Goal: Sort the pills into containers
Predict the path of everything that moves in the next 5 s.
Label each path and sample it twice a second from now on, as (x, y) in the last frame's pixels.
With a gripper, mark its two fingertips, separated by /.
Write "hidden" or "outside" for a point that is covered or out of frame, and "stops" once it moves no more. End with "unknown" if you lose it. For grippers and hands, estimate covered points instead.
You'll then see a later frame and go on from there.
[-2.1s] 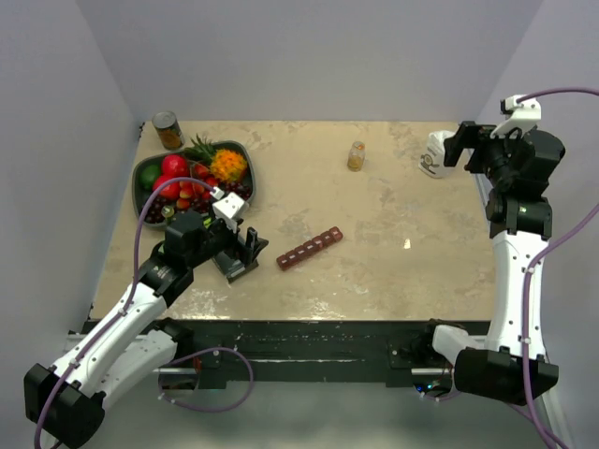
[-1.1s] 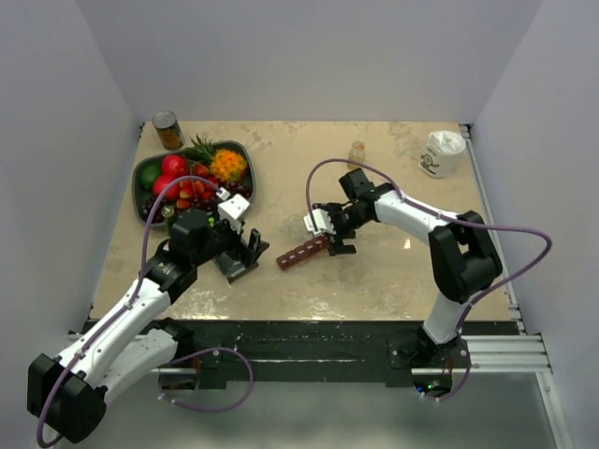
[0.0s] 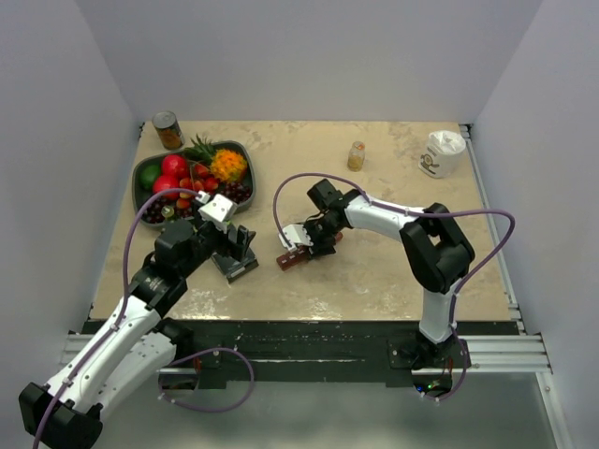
dark red weekly pill organizer: (310, 248) (314, 252) (322, 250) (321, 257) (319, 258) (316, 260) (317, 260) (317, 262) (316, 266) (318, 268) (321, 260)
robot's left gripper: (226, 213)/(254, 231) (245, 226)/(266, 251) (265, 235)/(279, 264) (277, 246)/(289, 276) (280, 250)/(291, 278) (288, 250)/(297, 274) (291, 260)/(295, 272) (291, 258)/(295, 272) (290, 265)/(293, 278) (291, 266)/(294, 280) (294, 261)/(298, 274)
robot's right gripper: (314, 257)/(306, 241) (317, 257)/(312, 245) (324, 258)/(319, 245) (323, 263)/(319, 250) (321, 264)/(317, 252) (319, 266)/(314, 253) (319, 267)/(314, 254) (319, 265)/(315, 253) (319, 265)/(315, 251) (312, 245)/(312, 238) (326, 224)/(333, 207)

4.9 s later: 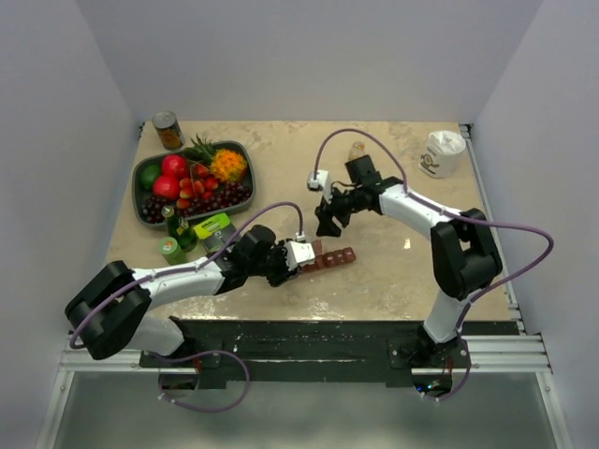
dark red weekly pill organizer: (321, 262) (324, 252) (323, 253) (323, 253) (323, 252) (320, 250) (318, 248) (315, 247) (311, 246) stops
robot's left gripper: (293, 262)/(297, 275) (293, 248)/(301, 268) (273, 220)/(291, 245) (281, 240)/(291, 268) (303, 245)/(304, 270) (302, 253)/(302, 266) (294, 250)/(298, 262) (285, 250)/(296, 265) (279, 230)/(294, 252) (252, 217)/(275, 242) (249, 215)/(272, 239)
robot's right gripper: (318, 233)/(323, 216) (352, 203)/(363, 185) (361, 188)/(378, 175) (356, 185)/(371, 170) (358, 198)/(371, 180) (359, 198)/(371, 179) (359, 199)/(371, 181) (359, 199)/(372, 181) (360, 190)/(379, 176) (336, 157)/(362, 147) (340, 157)/(366, 149)

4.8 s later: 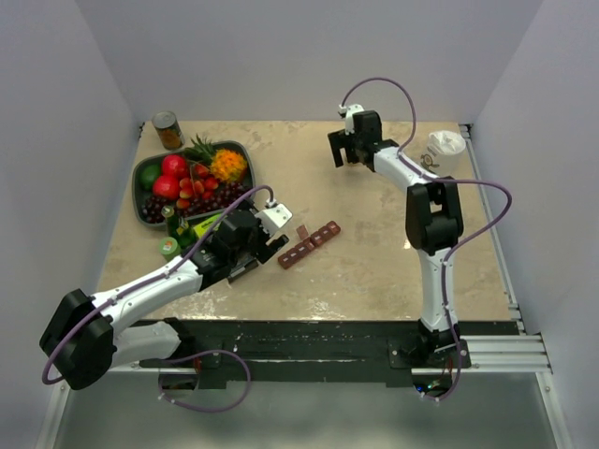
clear bottle of yellow pills: (356, 156) (354, 153) (354, 166) (360, 206) (360, 234) (359, 239) (359, 239) (359, 239) (358, 240) (355, 242) (352, 242)
robot's left gripper: (249, 215)/(272, 239) (247, 212)/(270, 236) (251, 211)/(274, 236) (258, 207)/(281, 235) (266, 211)/(286, 241) (278, 215)/(296, 244) (290, 202)/(308, 227) (327, 203)/(336, 232) (361, 215)/(359, 245) (367, 227)/(365, 245) (357, 229)/(359, 242)
robot's right gripper: (338, 158)/(365, 149) (341, 153)/(362, 146) (345, 161)/(358, 156) (355, 209)/(366, 200) (355, 245)/(363, 226) (368, 242)/(377, 214) (368, 209)/(388, 187) (383, 210)/(405, 194) (383, 211)/(404, 196) (382, 212)/(402, 197) (378, 224)/(393, 205)

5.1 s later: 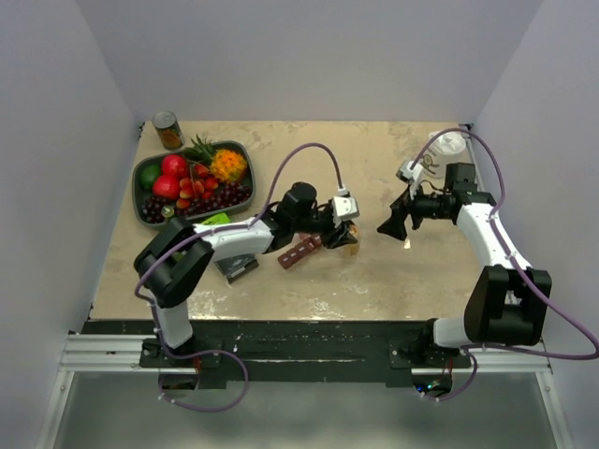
clear bottle of yellow pills: (351, 239) (341, 225) (334, 215) (334, 219) (333, 229) (331, 238) (333, 239) (333, 239) (330, 236) stops
small round bottle cap: (351, 228) (334, 215) (327, 207) (327, 211) (324, 222) (321, 234) (322, 234) (323, 233) (320, 230) stops
robot's left gripper: (354, 226)/(357, 239) (335, 209)/(343, 221) (329, 200)/(337, 211) (322, 201)/(332, 219) (320, 204)/(321, 242) (333, 224)/(329, 253) (331, 226)/(329, 243) (328, 229)/(327, 243) (320, 227)/(326, 237) (313, 228)/(325, 224) (288, 218)/(308, 227)
robot's right gripper: (377, 230)/(389, 207) (347, 246)/(346, 213) (329, 240)/(327, 216) (326, 236)/(325, 220) (329, 249)/(327, 231) (330, 256)/(326, 238) (330, 257)/(328, 239) (330, 257)/(327, 239) (329, 252)/(329, 234) (327, 245)/(330, 228) (332, 245)/(335, 228)

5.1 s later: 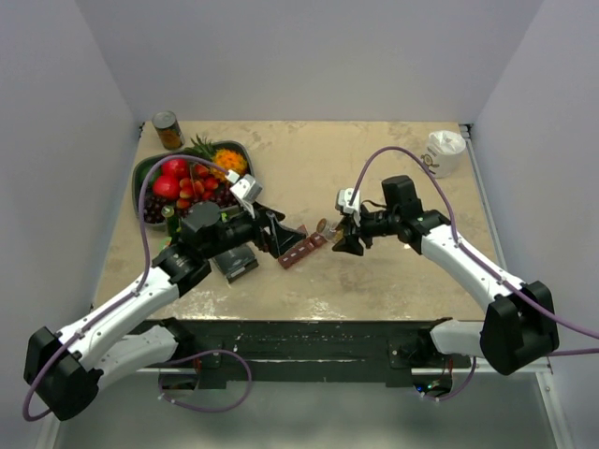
small round bottle cap: (322, 226) (321, 236) (321, 240) (320, 240) (321, 240) (323, 237) (324, 234) (324, 234) (324, 235) (323, 237) (327, 229)
robot's left gripper: (285, 216)/(305, 234) (294, 228)/(299, 266) (311, 224)/(310, 261) (324, 227)/(322, 256) (327, 233)/(326, 250) (322, 237)/(328, 244) (317, 238)/(335, 235) (299, 218)/(310, 245) (325, 226)/(322, 263) (330, 228)/(329, 248) (330, 224)/(334, 235)
robot's right gripper: (332, 247)/(335, 230) (334, 256)/(333, 239) (334, 259)/(333, 241) (334, 260)/(333, 242) (334, 260)/(333, 242) (334, 257)/(334, 239) (335, 253)/(336, 236) (336, 253)/(336, 236) (336, 255)/(335, 237) (336, 255)/(335, 238) (337, 250)/(338, 232)

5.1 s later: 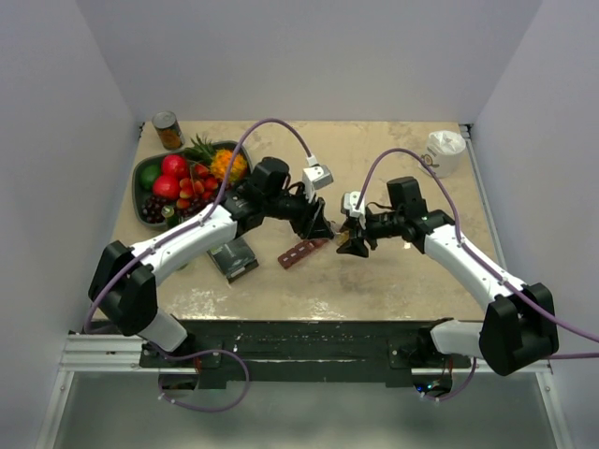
small round bottle cap: (328, 228) (326, 231) (326, 231) (326, 231) (326, 231) (326, 231) (328, 228) (325, 228) (290, 216) hidden hidden
robot's left gripper: (328, 225)/(334, 234) (325, 229)/(339, 233) (300, 211)/(315, 232) (306, 212)/(311, 248) (328, 209)/(326, 242) (331, 224)/(329, 240) (330, 226)/(333, 236) (324, 230)/(331, 229) (291, 214)/(301, 214) (262, 238)/(274, 240) (255, 233)/(270, 237)

